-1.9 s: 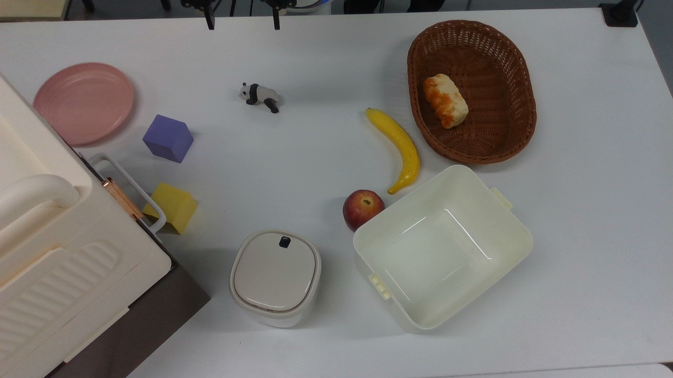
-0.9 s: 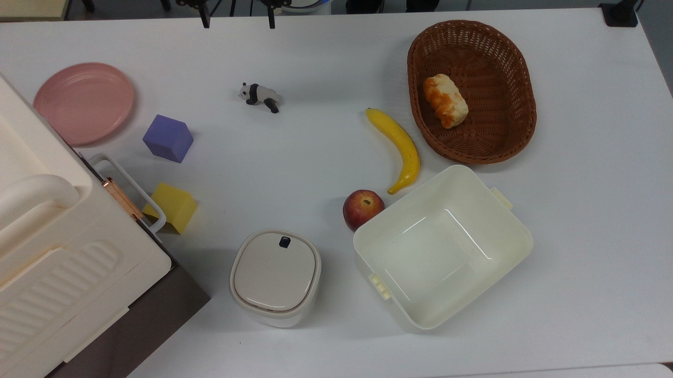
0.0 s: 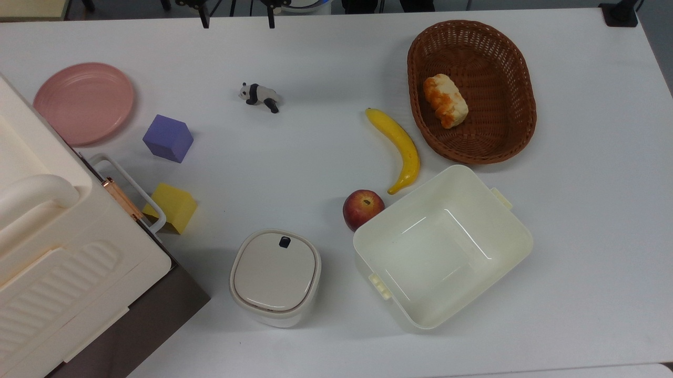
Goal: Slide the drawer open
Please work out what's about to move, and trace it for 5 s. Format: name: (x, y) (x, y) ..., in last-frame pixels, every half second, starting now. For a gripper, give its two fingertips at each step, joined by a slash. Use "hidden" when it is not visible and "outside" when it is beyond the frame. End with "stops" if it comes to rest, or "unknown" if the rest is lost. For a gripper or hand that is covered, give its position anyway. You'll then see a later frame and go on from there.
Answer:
gripper: (210, 26)/(269, 26) (172, 48)/(230, 32) (142, 129)/(196, 109) (141, 155)/(194, 134) (137, 173)/(190, 152) (132, 181)/(185, 161) (128, 191)/(181, 171) (129, 193)/(181, 172) (132, 198)/(183, 177) stops

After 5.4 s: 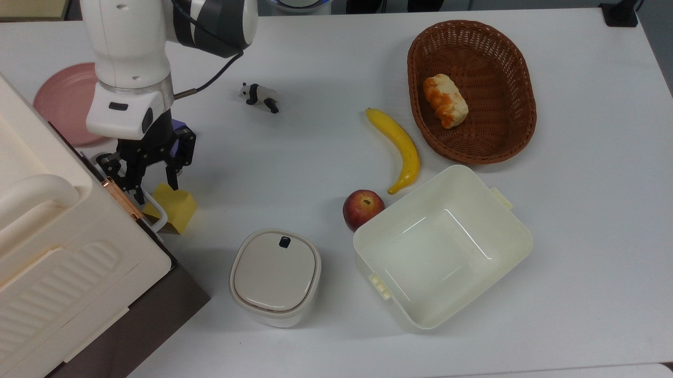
gripper: (141, 201)/(173, 189) (136, 201)/(166, 189) (136, 200)/(162, 190) (131, 200)/(158, 190) (131, 199)/(154, 191) (136, 198)/(149, 193) (139, 197)/(147, 194) (140, 197)/(147, 194) (141, 197)/(149, 194) (145, 196)/(153, 194) (147, 195)/(154, 193)

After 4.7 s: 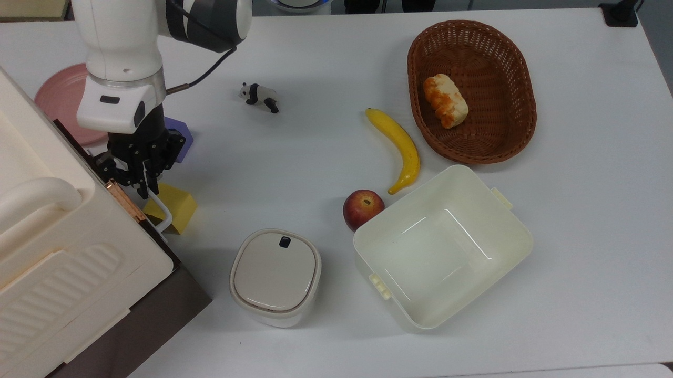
wooden drawer with white handle: (78, 235) (82, 233) (87, 228) (98, 218) (112, 207) (125, 199) (139, 191) (142, 189) stops
gripper: (146, 196)/(153, 194) (150, 194)/(157, 191) (154, 190)/(161, 187) (165, 181)/(172, 178) (179, 172)/(185, 169) (194, 162)/(200, 159) (209, 156)/(215, 153) (212, 155)/(218, 151) (218, 155)/(227, 150) (216, 156)/(236, 144) (218, 115)/(261, 94)

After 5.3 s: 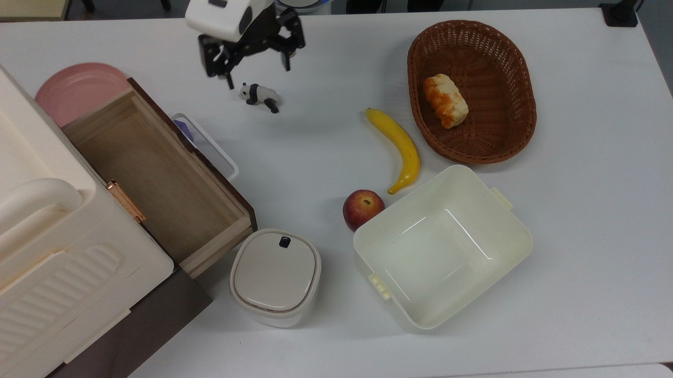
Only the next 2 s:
gripper: (232, 87)/(283, 70) (255, 55)/(310, 56) (224, 30)/(281, 37) (230, 32)/(287, 39) (230, 33)/(287, 39)

